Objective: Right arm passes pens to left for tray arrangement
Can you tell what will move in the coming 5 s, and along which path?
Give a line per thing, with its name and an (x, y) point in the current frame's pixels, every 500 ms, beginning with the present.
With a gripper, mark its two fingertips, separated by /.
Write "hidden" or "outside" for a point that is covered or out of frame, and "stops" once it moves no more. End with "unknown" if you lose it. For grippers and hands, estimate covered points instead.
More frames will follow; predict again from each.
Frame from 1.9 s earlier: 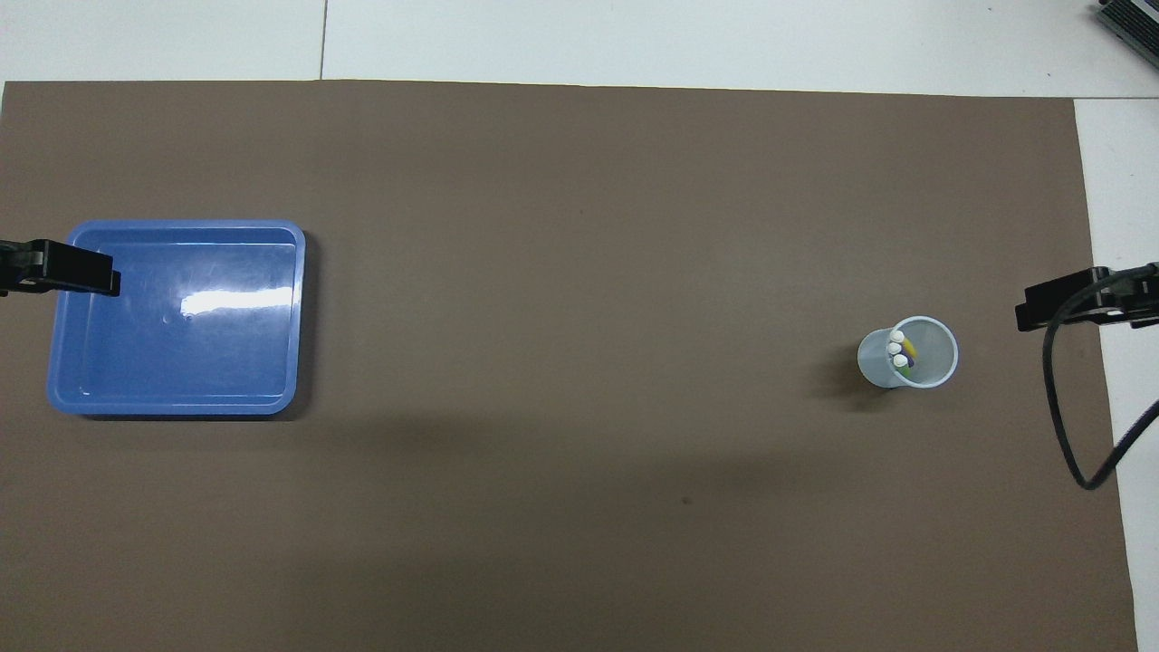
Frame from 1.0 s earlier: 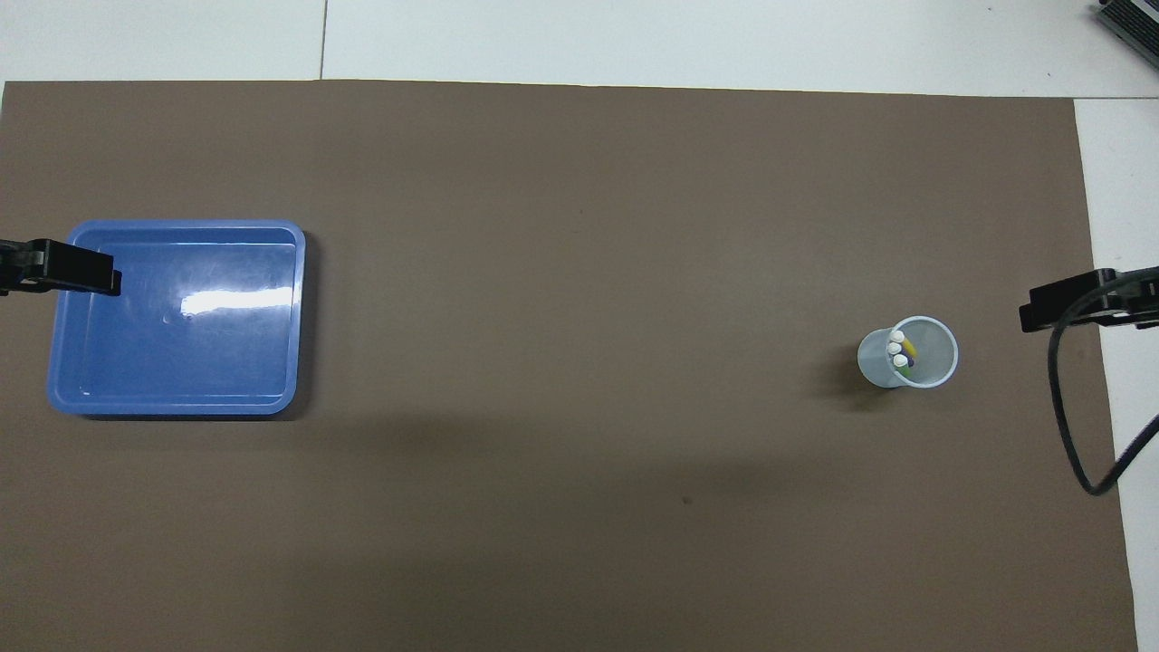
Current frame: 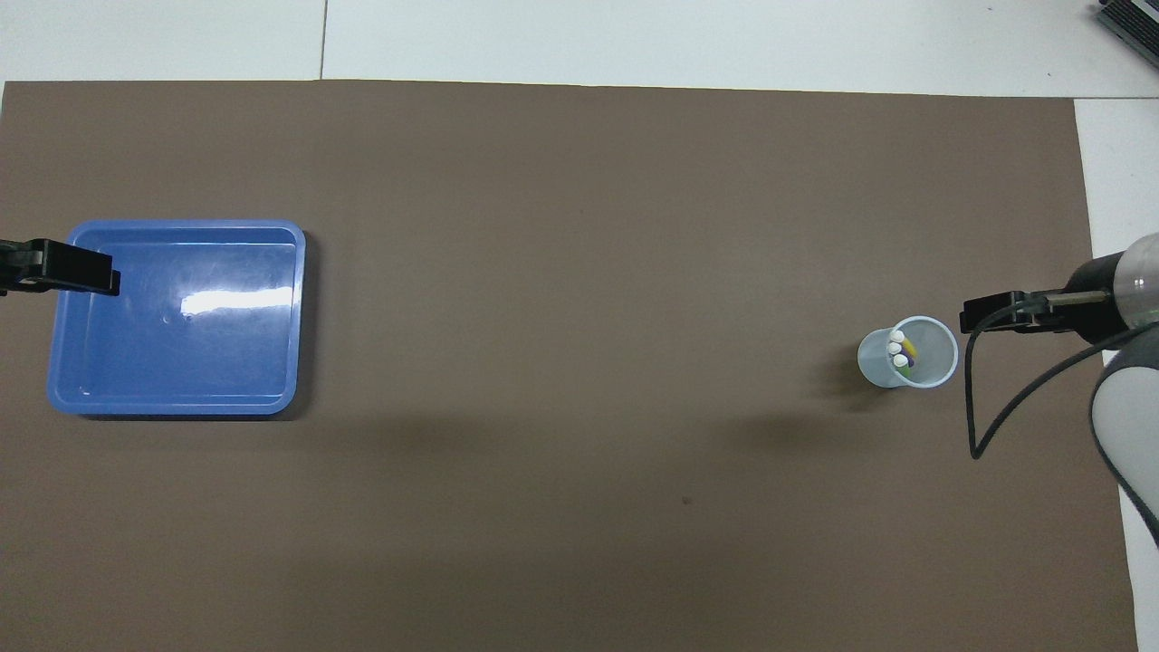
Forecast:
yellow pen: (900, 348) (900, 348) (900, 348) (900, 348) (900, 348) (900, 348) (900, 348) (901, 347) (907, 342) (931, 329) (948, 309)
robot's left gripper: (108, 282)/(1, 282) (107, 282)/(1, 282) (121, 280)/(18, 281) (136, 279)/(35, 282) (197, 295)/(114, 309) (283, 288)/(219, 317) (338, 275)/(290, 315) (354, 262)/(324, 313) stops
robot's right gripper: (1056, 322)/(969, 323) (1002, 312)/(924, 308) (951, 311)/(891, 305) (926, 337)/(870, 328) (914, 334)/(871, 328) (924, 335)/(881, 328) (919, 339)/(883, 333) (914, 340)/(886, 336) (914, 336)/(896, 334) (958, 319)/(943, 318) (1002, 295)/(985, 296)

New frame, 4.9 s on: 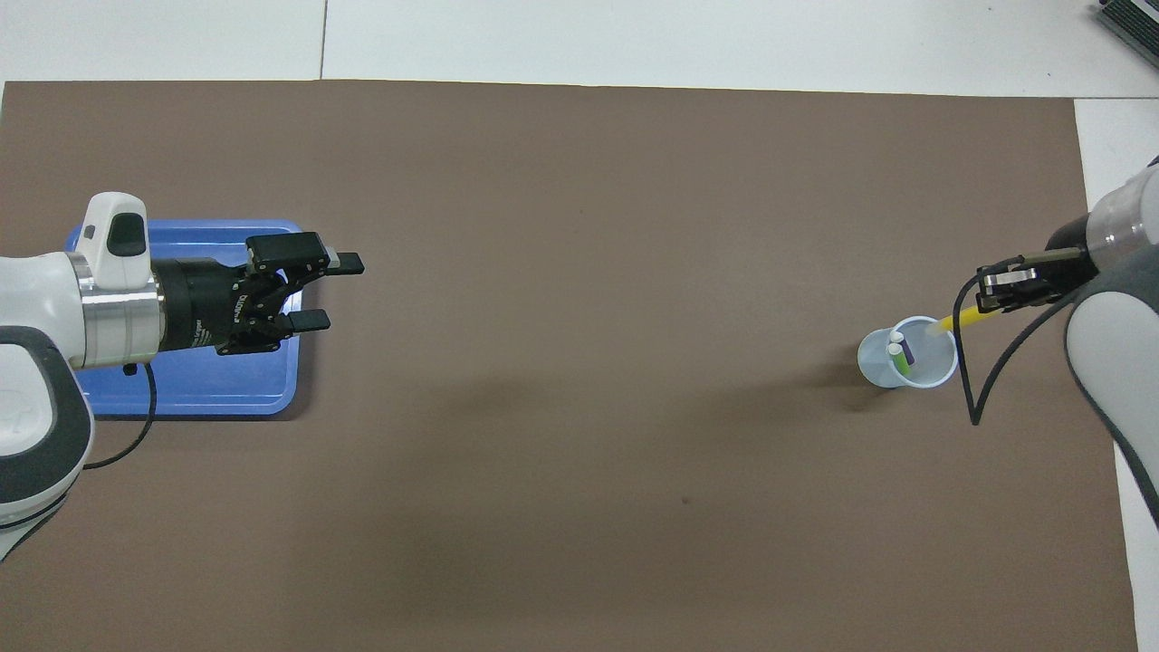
yellow pen: (965, 317) (871, 272) (753, 256) (607, 269) (533, 275) (523, 275) (525, 271) (528, 263) stops
robot's left gripper: (356, 261)/(326, 313) (365, 258)/(338, 312) (403, 246)/(381, 308) (443, 210)/(440, 286) (470, 204)/(479, 285) (485, 206)/(498, 282) (504, 220)/(514, 265) (506, 224)/(514, 259) (508, 232)/(512, 248) stops
robot's right gripper: (1001, 303)/(984, 304) (934, 267)/(918, 265) (797, 234)/(783, 227) (654, 262)/(642, 250) (569, 279)/(558, 265) (570, 281)/(559, 267) (571, 277)/(559, 264) (571, 275)/(560, 261) (571, 275)/(560, 261) (572, 275)/(561, 261) (590, 294)/(556, 252)

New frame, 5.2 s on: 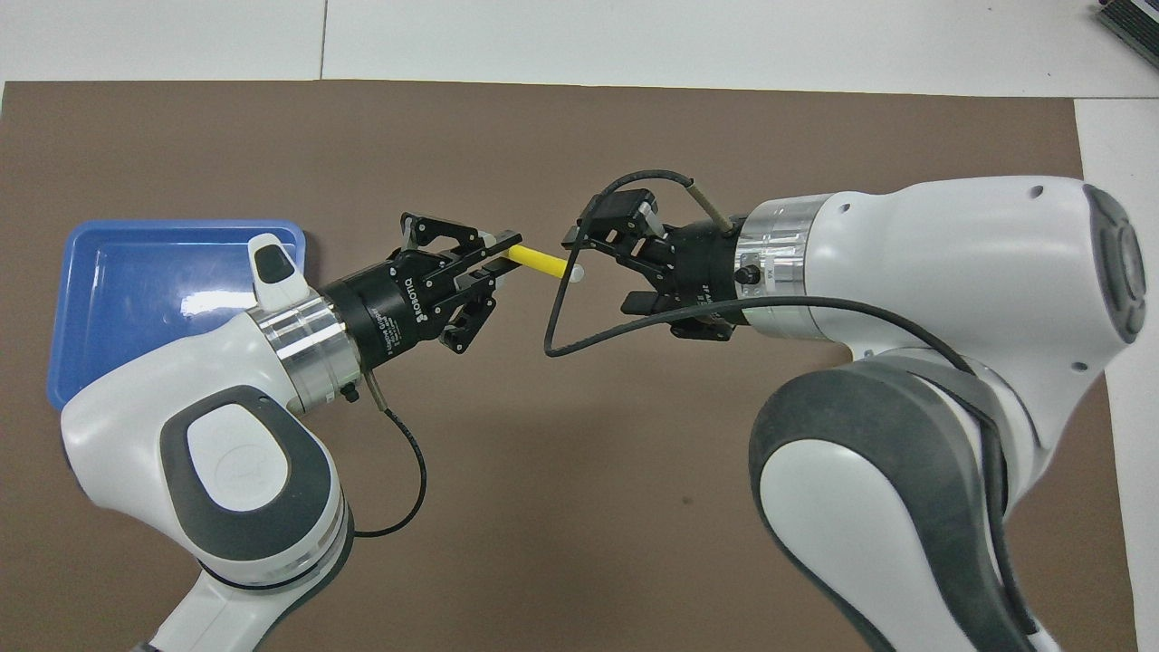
yellow pen: (536, 259) (536, 289) (426, 335) (334, 366) (258, 373) (232, 368) (230, 351) (242, 334) (243, 325) stops
purple pen: hidden hidden (904, 348) (904, 348) (904, 348) (904, 348) (904, 348) (904, 348) (903, 346) (910, 336) (930, 317)
robot's left gripper: (513, 233)/(517, 249) (513, 251)/(513, 266) (420, 294)/(412, 305) (323, 323)/(312, 329) (266, 333)/(254, 335) (241, 332)/(229, 333) (242, 320)/(230, 321) (252, 305)/(241, 305) (259, 299)/(248, 300) (249, 297)/(238, 297) (251, 294)/(238, 294)
robot's right gripper: (621, 301)/(571, 244) (771, 279)/(703, 239) (865, 288)/(790, 280) (904, 306)/(856, 308) (922, 320)/(869, 319) (915, 329)/(870, 327) (917, 331)/(877, 329) (913, 338)/(882, 336) (908, 334)/(891, 333) (915, 325)/(901, 326) (958, 296)/(942, 299)

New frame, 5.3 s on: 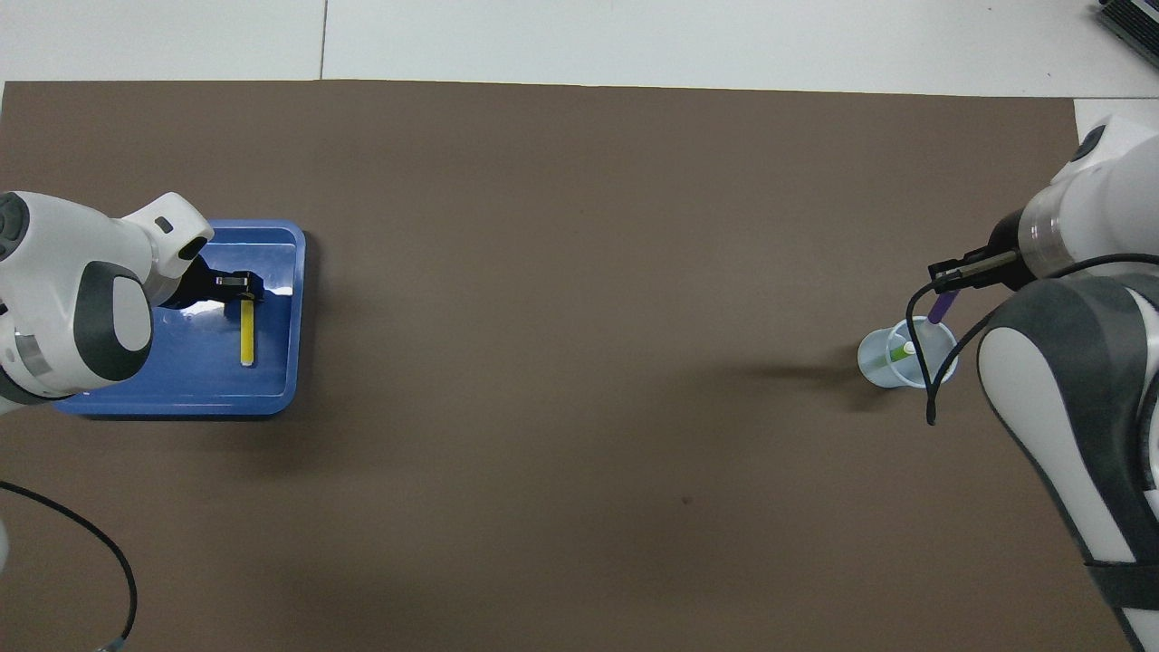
purple pen: (940, 308) (872, 289) (770, 283) (655, 267) (563, 268) (530, 269) (522, 267) (517, 267) stops
robot's left gripper: (259, 293)/(228, 294) (271, 278)/(223, 286) (286, 219)/(244, 253) (314, 174)/(288, 233) (358, 165)/(349, 233) (377, 160)/(388, 238) (448, 176)/(473, 249) (458, 190)/(485, 259) (449, 219)/(475, 289) (486, 245)/(510, 315) (484, 239)/(513, 308)
robot's right gripper: (964, 275)/(947, 279) (899, 257)/(882, 261) (811, 255)/(795, 252) (696, 246)/(682, 237) (614, 250)/(603, 237) (577, 264)/(566, 251) (566, 260)/(555, 246) stops

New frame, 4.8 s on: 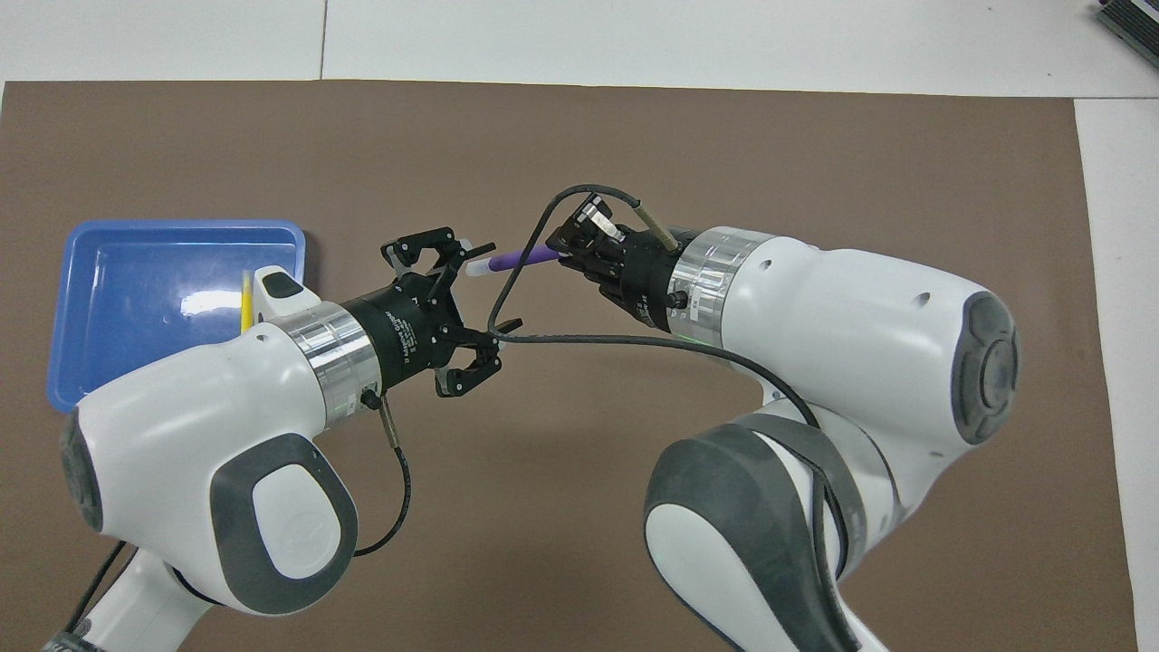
purple pen: (514, 259) (514, 259) (514, 259) (515, 260) (517, 263) (521, 264) (535, 270) (517, 289) (436, 323) (324, 362) (244, 361)
robot's left gripper: (488, 246)/(513, 316) (482, 235)/(512, 304) (496, 236)/(526, 304) (507, 241)/(530, 293) (513, 249)/(525, 275) (513, 253)/(520, 267) (523, 259)/(530, 274) (513, 274)/(516, 289) (432, 303)/(429, 316) (313, 341)/(304, 351) (214, 360)/(201, 364)
robot's right gripper: (566, 254)/(555, 241) (566, 253)/(555, 240) (566, 253)/(555, 240) (566, 253)/(555, 240) (567, 255)/(557, 242) (567, 256)/(557, 243) (591, 258)/(563, 221) (756, 260)/(693, 223) (897, 275)/(818, 277) (958, 314)/(891, 331) (939, 341)/(876, 356)

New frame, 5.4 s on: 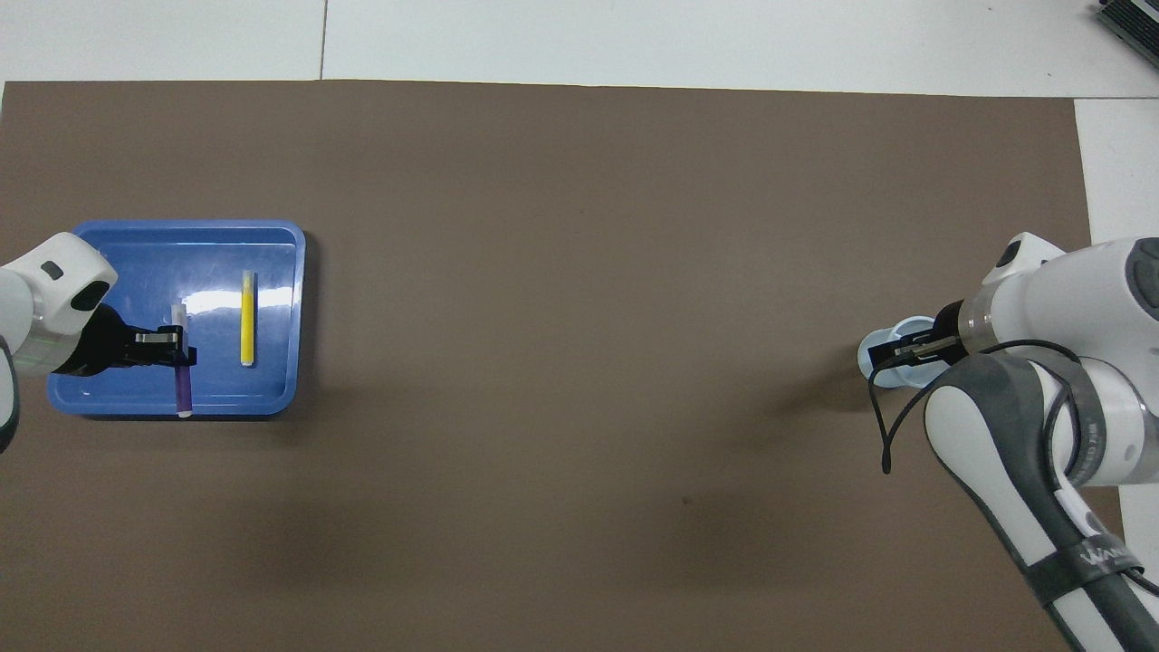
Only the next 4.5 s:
purple pen: (181, 360) (179, 348) (181, 340) stops
green pen: (895, 355) (895, 355) (895, 355) (898, 349) (918, 327) (913, 293) (827, 282) (711, 265) (595, 242) (519, 237)
robot's left gripper: (189, 354)/(177, 356) (184, 344)/(172, 345) (189, 334)/(178, 334) (185, 329)/(173, 330) (200, 324)/(163, 328) (201, 303)/(154, 316) (195, 271)/(150, 297) (222, 238)/(187, 279) (272, 207)/(253, 265) (313, 178)/(316, 241)
robot's right gripper: (932, 346)/(877, 359) (921, 347)/(879, 357) (909, 347)/(887, 352) (910, 345)/(897, 349) (943, 312)/(929, 316) (947, 275)/(931, 281) (863, 263)/(847, 267) (744, 256)/(728, 254) (622, 241)/(609, 233) (542, 238)/(531, 228)

